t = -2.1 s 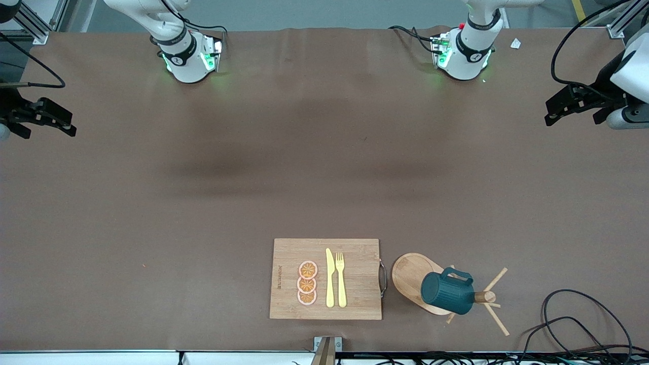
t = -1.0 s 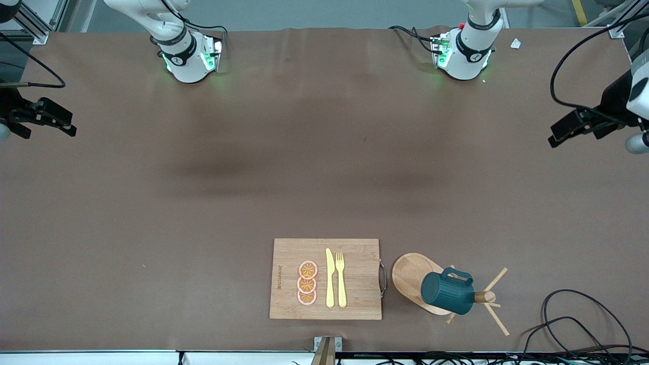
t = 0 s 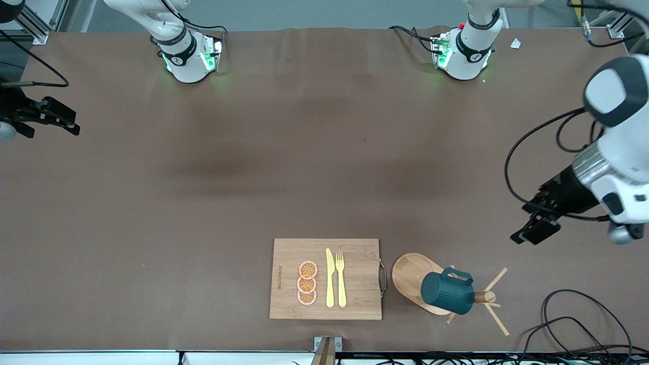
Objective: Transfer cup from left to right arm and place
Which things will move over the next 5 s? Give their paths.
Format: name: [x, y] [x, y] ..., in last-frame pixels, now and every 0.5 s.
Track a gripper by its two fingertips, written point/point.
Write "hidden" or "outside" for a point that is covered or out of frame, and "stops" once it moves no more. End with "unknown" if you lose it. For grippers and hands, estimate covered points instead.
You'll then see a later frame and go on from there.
dark teal cup: [447, 291] [447, 291] [447, 291] [447, 291] [447, 291] [447, 291] [444, 293] [441, 295] [413, 281] [378, 258] [361, 240]
robot's left gripper: [514, 241]/[524, 213] [486, 264]/[493, 234] [470, 284]/[469, 252] [458, 297]/[452, 266] [453, 303]/[445, 273] [452, 306]/[444, 277] [450, 309]/[442, 282] [448, 311]/[440, 285] [412, 293]/[412, 269] [367, 267]/[382, 249] [343, 241]/[365, 228]

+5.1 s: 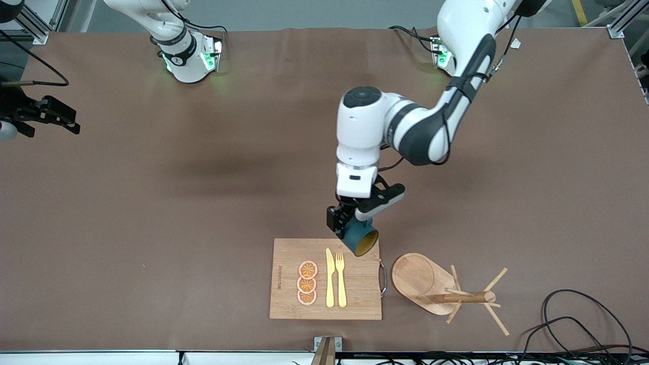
dark teal cup: [358, 236] [352, 223] [346, 211] [337, 193] [327, 177] [322, 172] [316, 167] stops
robot's left gripper: [340, 236]/[363, 223] [333, 223]/[358, 211] [331, 213]/[356, 202] [325, 199]/[348, 188] [315, 182]/[336, 172] [313, 179]/[333, 170] [302, 170]/[327, 162] [282, 140]/[308, 132] [272, 103]/[300, 93] [295, 97]/[326, 83] [355, 138]/[388, 118]
robot's right gripper: [35, 133]/[77, 130] [33, 133]/[75, 130] [34, 133]/[76, 130] [34, 133]/[75, 130] [33, 133]/[75, 130] [33, 133]/[75, 130] [33, 133]/[75, 130] [31, 133]/[73, 130] [31, 133]/[73, 130] [32, 133]/[73, 130] [59, 136]/[96, 133]

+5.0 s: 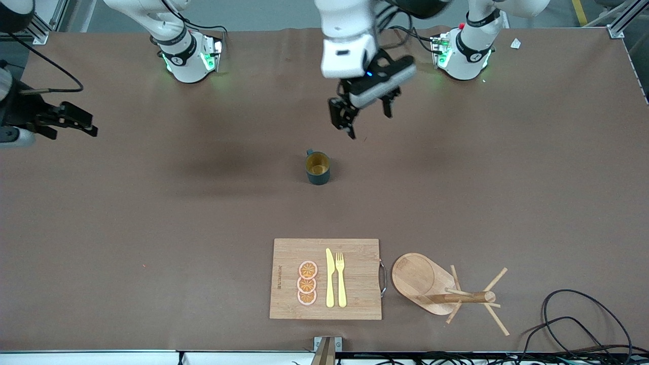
robot's left gripper: [351, 135]/[385, 116] [416, 162]/[452, 143] [470, 162]/[510, 149] [523, 151]/[567, 143] [565, 132]/[611, 128] [581, 120]/[626, 115] [578, 115]/[623, 111] [574, 115]/[619, 111] [565, 115]/[610, 112] [553, 114]/[600, 112] [553, 117]/[599, 116]
robot's right gripper: [56, 135]/[94, 132] [116, 141]/[151, 143] [171, 143]/[203, 148] [241, 147]/[269, 157] [280, 142]/[305, 155] [294, 148]/[320, 161] [294, 151]/[319, 164] [304, 153]/[329, 165] [315, 154]/[340, 164] [315, 160]/[341, 170] [317, 164]/[342, 173]

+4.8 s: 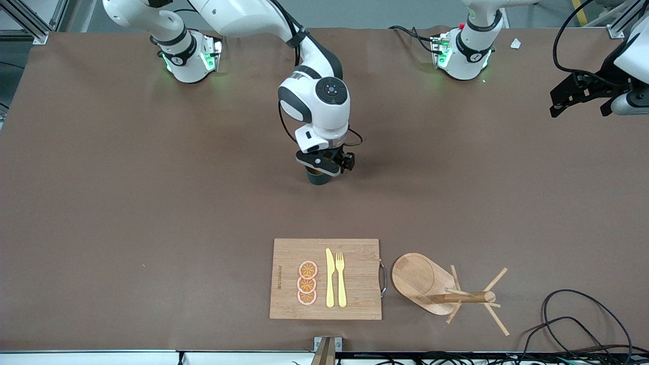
dark teal cup: [317, 168] [318, 169] [319, 169] [319, 169] [311, 170] [280, 176] [238, 182] [206, 179] [176, 175] [147, 170] [150, 170]
robot's left gripper: [554, 114]/[600, 113] [549, 125]/[594, 124] [544, 129]/[588, 129] stops
robot's right gripper: [316, 161]/[341, 171] [319, 167]/[341, 175] [326, 170]/[335, 174] [330, 172]/[331, 172] [325, 172]/[326, 172] [292, 178]/[293, 178] [248, 181]/[249, 181] [212, 167]/[213, 166] [166, 165]/[167, 164] [154, 163]/[155, 163] [158, 163]/[159, 162]

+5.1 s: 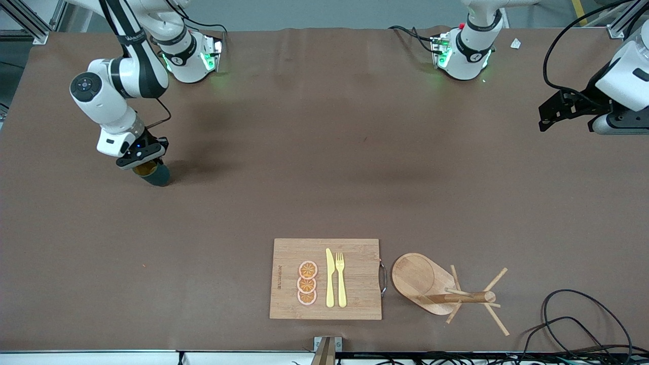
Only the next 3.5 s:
robot's right gripper: [158, 163]/[159, 163] [159, 165]/[160, 164] [153, 167]/[166, 162] [137, 162]/[163, 152] [80, 153]/[111, 143] [46, 138]/[82, 133] [32, 124]/[74, 124] [33, 123]/[75, 123]

